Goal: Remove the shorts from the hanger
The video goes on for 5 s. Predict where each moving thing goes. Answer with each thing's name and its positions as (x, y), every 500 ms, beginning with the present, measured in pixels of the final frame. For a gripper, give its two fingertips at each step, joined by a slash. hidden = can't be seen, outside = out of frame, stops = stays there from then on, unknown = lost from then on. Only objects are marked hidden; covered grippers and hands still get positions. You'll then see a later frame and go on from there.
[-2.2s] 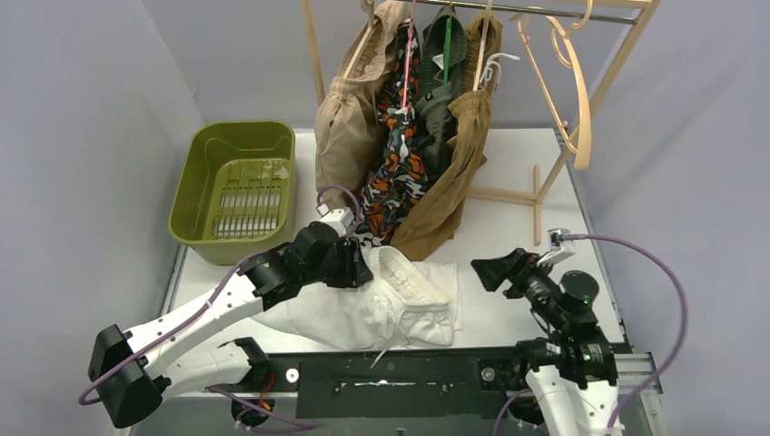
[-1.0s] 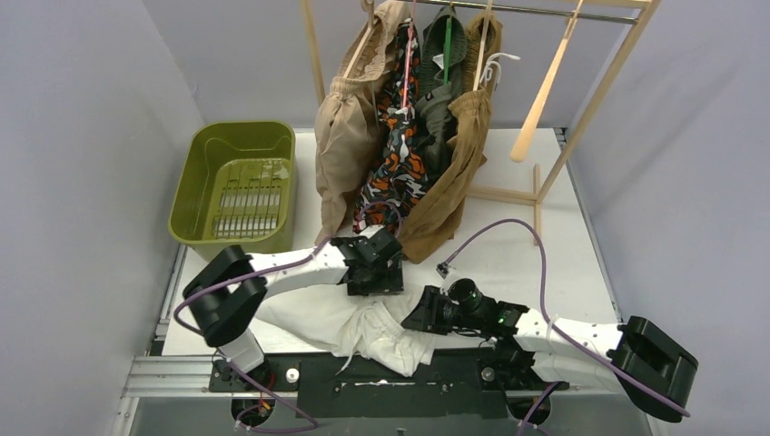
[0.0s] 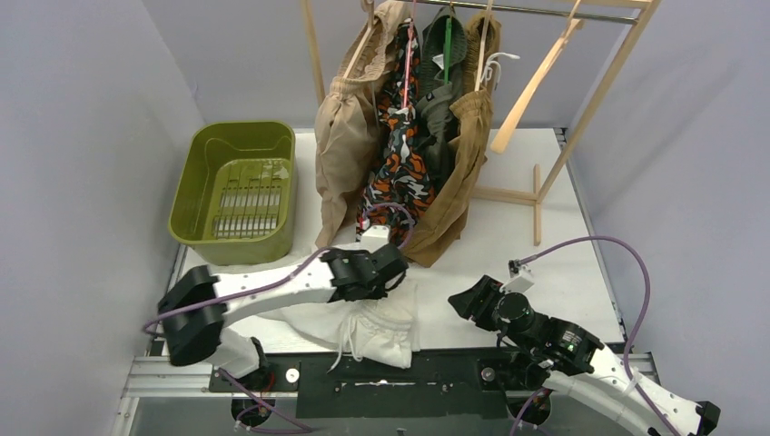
white shorts: (343, 313) (310, 254) (277, 196) (261, 193) (245, 191) (244, 190) (247, 190) (247, 185) stops
robot's left gripper: (372, 285)/(373, 285) (325, 237)/(326, 237) (259, 152)/(261, 152) (197, 78)/(198, 77) (230, 154)/(232, 154) (220, 125)/(221, 124) (253, 181)/(257, 177) (230, 162)/(249, 148) (254, 182)/(276, 171) (265, 213)/(293, 206) (269, 235)/(297, 229)
robot's right gripper: (451, 299)/(464, 305) (453, 299)/(466, 306) (450, 296)/(465, 303) (448, 295)/(464, 301) (449, 294)/(464, 301) (450, 293)/(467, 299) (452, 293)/(469, 299) (453, 281)/(476, 289) (467, 256)/(484, 265) (443, 220)/(474, 224) (459, 177)/(495, 180)

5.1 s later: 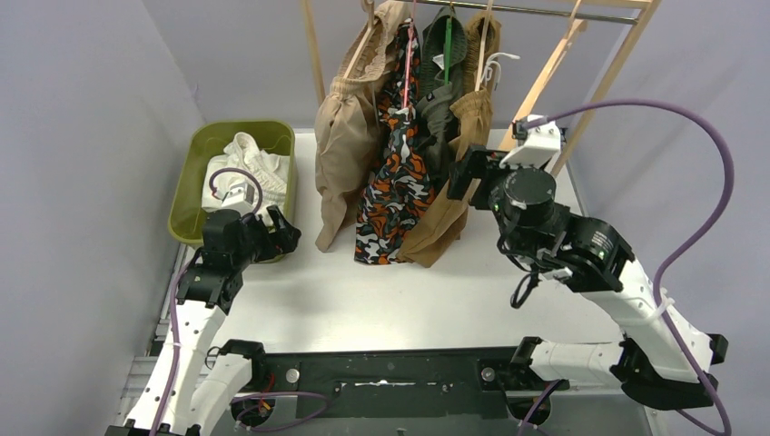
brown shorts: (460, 152) (460, 152) (464, 154) (470, 157) (473, 154) (475, 152) (481, 142) (482, 163) (473, 213) (473, 236) (474, 259)
beige plastic hanger: (481, 58) (481, 58) (484, 59) (488, 60) (495, 61) (502, 63) (513, 58) (516, 86) (502, 168) (494, 206) (486, 243)
peach plastic hanger: (540, 78) (547, 78) (552, 75) (556, 70) (556, 73) (556, 77) (567, 73) (562, 78) stops
robot's left gripper: (270, 236)/(297, 231) (270, 236)/(298, 231) (272, 236)/(299, 231) (274, 236)/(301, 231) (278, 236)/(304, 232) (281, 236)/(307, 232) (281, 235)/(307, 231) (281, 235)/(307, 231) (280, 235)/(307, 231) (280, 237)/(306, 233) (285, 227)/(310, 224)
robot's right gripper: (454, 164)/(491, 167) (455, 118)/(485, 123) (495, 120)/(513, 124) (481, 115)/(500, 117) (496, 120)/(499, 121) (500, 119)/(502, 119) (508, 106)/(511, 106) (504, 151)/(506, 151) (499, 224)/(501, 224) (497, 269)/(499, 269) (504, 305)/(506, 305)

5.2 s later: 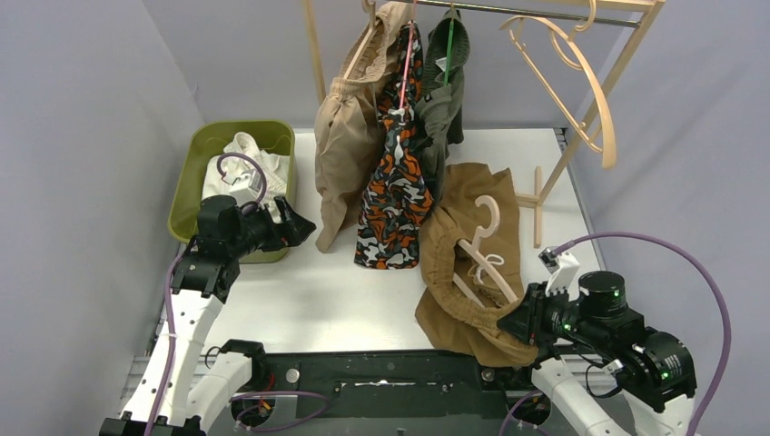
brown shorts: (474, 270) (453, 281) (433, 292) (412, 304) (409, 305) (408, 306) (404, 304) (401, 303) (403, 307) stops
beige plastic hanger: (482, 260) (458, 258) (433, 255) (409, 253) (400, 251) (393, 249) (391, 250) (389, 250) (387, 267) stops
robot's left gripper: (288, 227)/(313, 224) (296, 231)/(319, 230) (264, 216)/(292, 209) (250, 226)/(277, 214) (315, 236)/(335, 235) (340, 247)/(361, 250) (329, 228)/(330, 228) (318, 228)/(319, 228) (342, 253)/(343, 253) (343, 263)/(344, 263) (344, 263)/(345, 263)
robot's right gripper: (499, 321)/(501, 320) (476, 312)/(477, 311) (466, 251)/(467, 249) (453, 283)/(454, 281) (443, 287)/(444, 285) (436, 280)/(437, 278) (436, 293)/(437, 292) (440, 300)/(441, 299) (424, 302)/(436, 297) (406, 289)/(422, 276) (396, 297)/(408, 286)

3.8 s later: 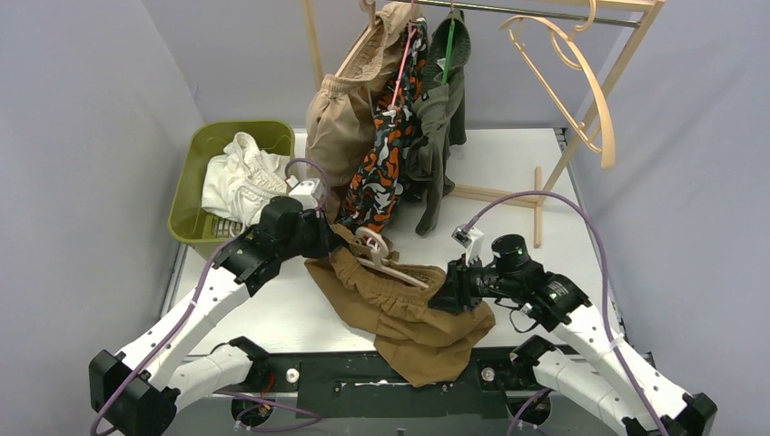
robot's left gripper: (338, 239)/(339, 239) (343, 262)/(343, 263) (344, 263)/(345, 263) (341, 262)/(341, 262) (322, 239)/(322, 239) (307, 239)/(307, 239) (316, 249)/(320, 249) (317, 259)/(332, 253) (350, 270)/(362, 261) (359, 274)/(368, 265) (363, 260)/(364, 258)
robot's right gripper: (430, 302)/(436, 298) (420, 291)/(436, 283) (391, 298)/(407, 282) (405, 289)/(406, 288) (408, 304)/(408, 303) (414, 299)/(414, 298) (419, 295)/(420, 294) (415, 292)/(416, 291) (411, 291)/(411, 290) (408, 290)/(408, 289) (398, 289)/(398, 288)

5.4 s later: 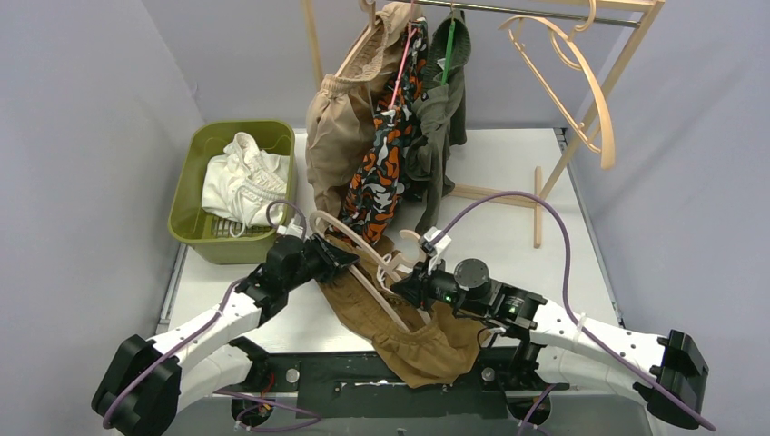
beige plastic hanger: (374, 267) (375, 263) (362, 257) (349, 246) (343, 241) (351, 253) (353, 253) (359, 246) (370, 234) (380, 222) (438, 159)
robot's left gripper: (355, 259)/(357, 256) (357, 253)/(358, 252) (336, 242)/(337, 240) (316, 235)/(318, 233) (302, 216)/(304, 214) (319, 238)/(320, 236) (321, 242)/(322, 240) (320, 238)/(321, 236) (323, 237)/(324, 234) (286, 218)/(295, 205) (266, 230)/(278, 212)
robot's right gripper: (393, 285)/(394, 284) (396, 278)/(398, 277) (396, 287)/(413, 277) (412, 298)/(433, 289) (411, 304)/(431, 294) (406, 304)/(419, 292) (410, 313)/(418, 304) (421, 306)/(425, 302) (430, 300)/(431, 299) (440, 285)/(441, 284) (491, 260)/(492, 258)

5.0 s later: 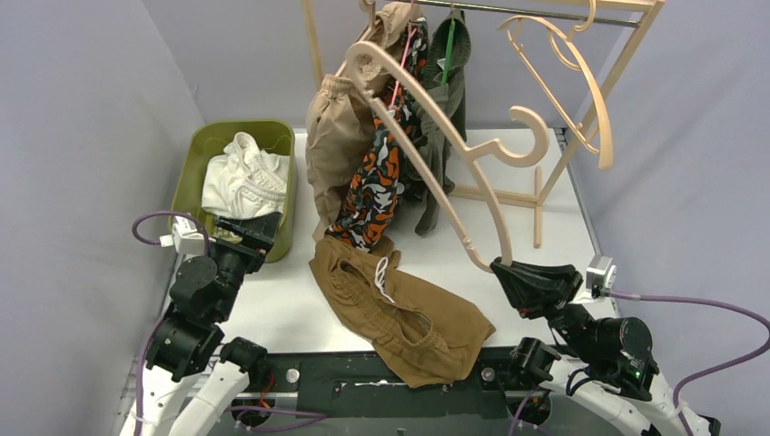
beige plastic hanger: (443, 154) (514, 127) (536, 141) (529, 134) (508, 118) (507, 103) (511, 93) (508, 79) (525, 76) (532, 76) (534, 75)
robot's left gripper: (267, 230)/(279, 212) (280, 235)/(292, 217) (289, 237)/(301, 219) (294, 236)/(306, 219) (298, 235)/(311, 218) (311, 237)/(325, 220) stops
robot's right gripper: (492, 258)/(493, 257) (527, 238)/(529, 237) (537, 247)/(539, 247) (516, 227)/(518, 227) (515, 201)/(516, 201) (508, 175)/(510, 175) (517, 167)/(519, 167) (525, 143)/(527, 143) (527, 150)/(528, 150) (539, 146)/(541, 146) (508, 178)/(537, 180)

